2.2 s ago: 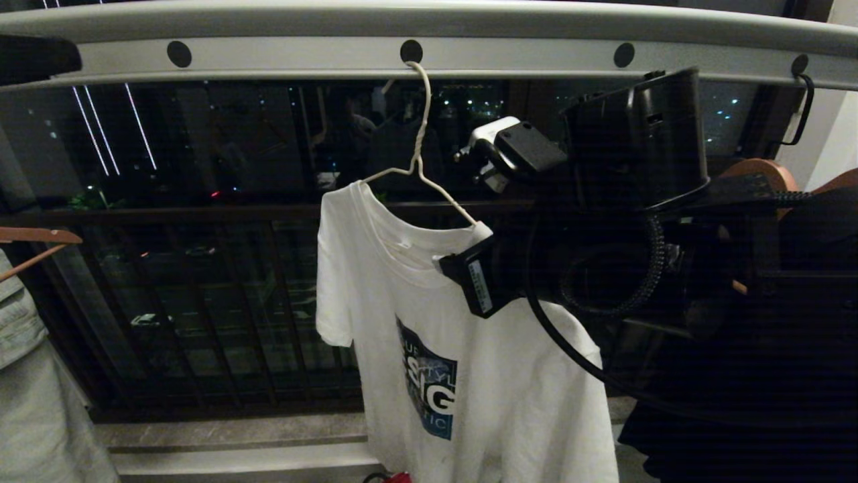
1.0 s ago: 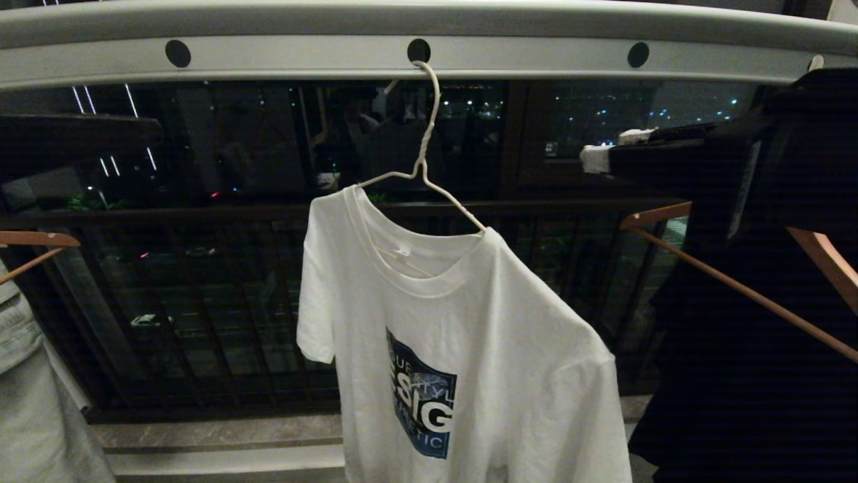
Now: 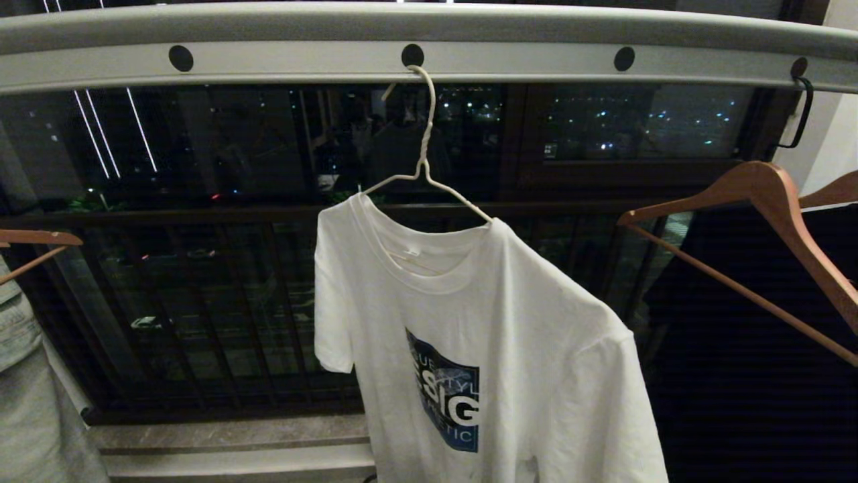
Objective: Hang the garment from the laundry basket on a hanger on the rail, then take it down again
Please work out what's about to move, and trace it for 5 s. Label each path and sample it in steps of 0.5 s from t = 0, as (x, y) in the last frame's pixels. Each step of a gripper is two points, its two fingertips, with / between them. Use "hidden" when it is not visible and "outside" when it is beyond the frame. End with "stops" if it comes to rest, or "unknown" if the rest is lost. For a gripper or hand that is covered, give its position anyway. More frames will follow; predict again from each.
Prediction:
white printed T-shirt: (483, 360) (457, 357) (469, 357) (468, 358) (466, 359) (466, 360) (479, 360) (480, 360) (482, 360) (480, 359) (471, 359)

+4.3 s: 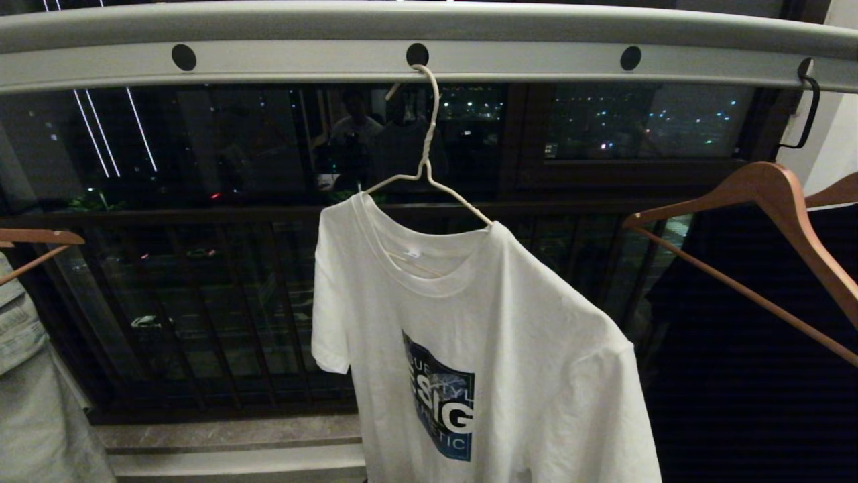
white printed T-shirt: (483, 360) (474, 359) (465, 358) (474, 358) (470, 357) (472, 357) (480, 358) (482, 358) (473, 351) stops
white wire hanger: (441, 219) (437, 218) (433, 217) (436, 216) (433, 215) (436, 215) (441, 218) (443, 215) (442, 203) stops
robot's right gripper: outside outside outside outside (709, 172)/(710, 172) (488, 164)/(533, 153) (401, 159)/(464, 148) (390, 170)/(446, 159) (415, 162)/(418, 161) (414, 152)/(417, 151) (419, 159)/(421, 158)

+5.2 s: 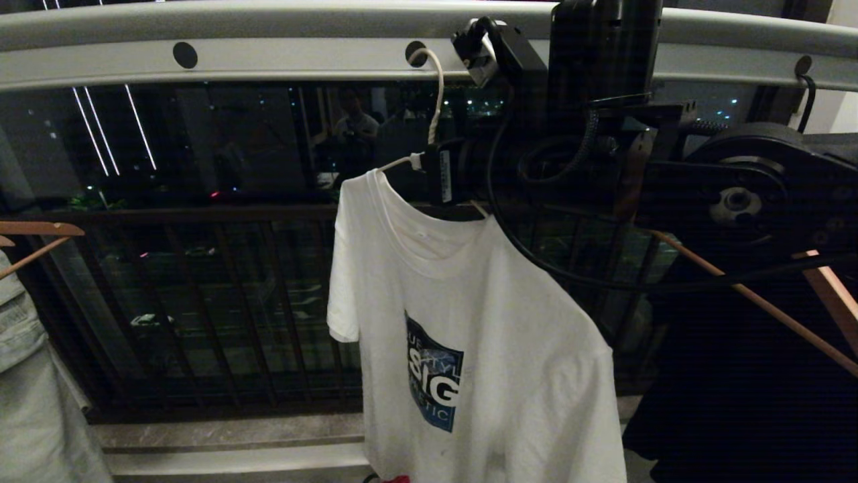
white printed T-shirt: (473, 350) (496, 351) (501, 355) (478, 349) (490, 343) (515, 369) (497, 384) (492, 393) (468, 392) (464, 401) (465, 399)
white wire hanger: (446, 203) (453, 200) (456, 207) (446, 199) (460, 187) (479, 240) (477, 278) (475, 300) (457, 310) (453, 324) (454, 321)
robot's left gripper: outside outside outside outside outside outside outside outside outside outside (23, 474)/(27, 476)
robot's right gripper: (419, 156)/(421, 155) (419, 147)/(421, 146) (420, 158)/(422, 158) (412, 144)/(415, 144) (422, 130)/(425, 130) (449, 175)/(452, 174) (454, 229)/(457, 227) (456, 250)/(458, 249) (443, 267)/(445, 266) (439, 281)/(441, 280) (439, 278)/(441, 277)

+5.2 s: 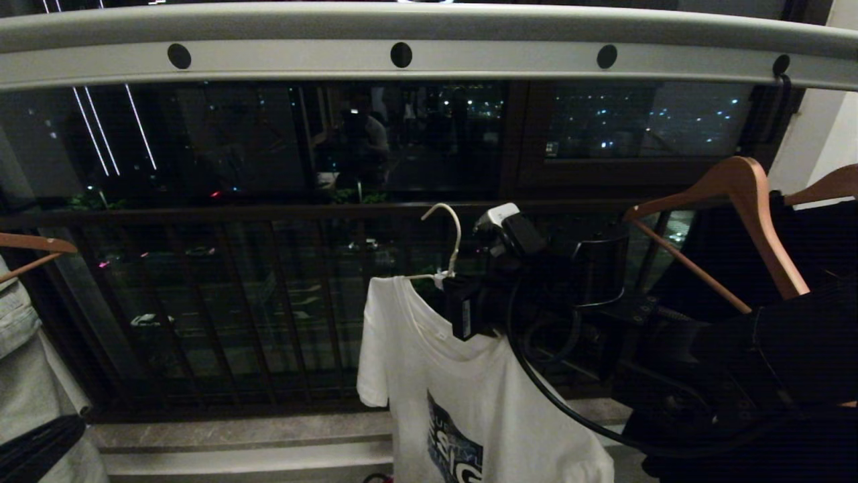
white wire hanger: (454, 319) (455, 315) (456, 312) (457, 309) (456, 309) stops
robot's left gripper: (74, 416)/(77, 418) (295, 317)/(297, 319) (382, 319)/(395, 327) (376, 276)/(414, 285) (366, 274)/(414, 285) (355, 264)/(409, 274) (358, 276)/(411, 291) (362, 283)/(415, 299) (372, 287)/(427, 305) (367, 281)/(422, 298) (350, 262)/(404, 276)
robot's right gripper: (440, 276)/(442, 275) (444, 264)/(446, 263) (448, 260)/(450, 260) (441, 266)/(443, 265) (439, 267)/(441, 266) (439, 265)/(441, 264) (443, 262)/(445, 261) stops

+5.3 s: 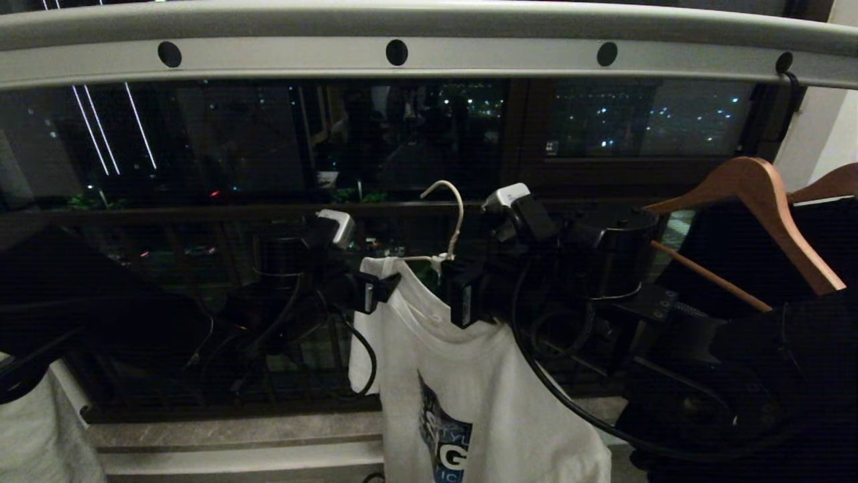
white printed T-shirt: (461, 389) (460, 389) (456, 388) (440, 379) (431, 375) (432, 389) (426, 408) (406, 425) (401, 438) (404, 449) (407, 465)
white wire hanger: (453, 302) (453, 303) (452, 304) (443, 303) (436, 297) (436, 290) (441, 283) (450, 276) (456, 269) stops
robot's left gripper: (345, 258)/(400, 272) (354, 260)/(389, 269) (365, 259)/(367, 259) (343, 242)/(345, 242) (337, 238)/(339, 238) (350, 259)/(352, 258) (378, 296)/(379, 296) (390, 314)/(392, 315) (401, 343)/(402, 343) (393, 354)/(405, 358) (379, 348)/(413, 364)
robot's right gripper: (438, 258)/(440, 257) (438, 259)/(440, 258) (439, 262)/(441, 261) (439, 264)/(441, 263) (439, 264)/(441, 263) (439, 264)/(441, 263) (441, 261)/(443, 260) (453, 250)/(455, 249) (459, 245)/(461, 244) stops

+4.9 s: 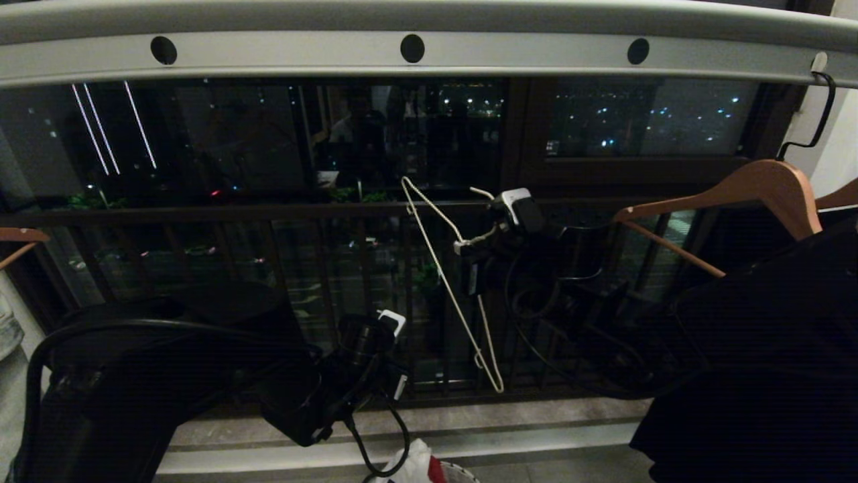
white wire hanger: (457, 268) (458, 273) (463, 291) (466, 290) (468, 266) (458, 239) (448, 213) (441, 200) (440, 195) (448, 192) (448, 193)
robot's left gripper: (382, 352)/(411, 367) (385, 337)/(404, 346) (381, 310)/(383, 311) (329, 255)/(332, 256) (229, 216)/(233, 217) (173, 187)/(176, 188) (147, 175)/(150, 177) (133, 169)/(137, 171) (129, 168)/(132, 169) stops
robot's right gripper: (461, 243)/(462, 243) (461, 247)/(463, 247) (461, 267)/(463, 267) (462, 273)/(465, 272) (462, 211)/(465, 210) (446, 171)/(449, 170) (435, 161)/(438, 160) (430, 152)/(433, 151) (420, 152)/(423, 151) (433, 146)/(435, 145) (432, 148)/(435, 147)

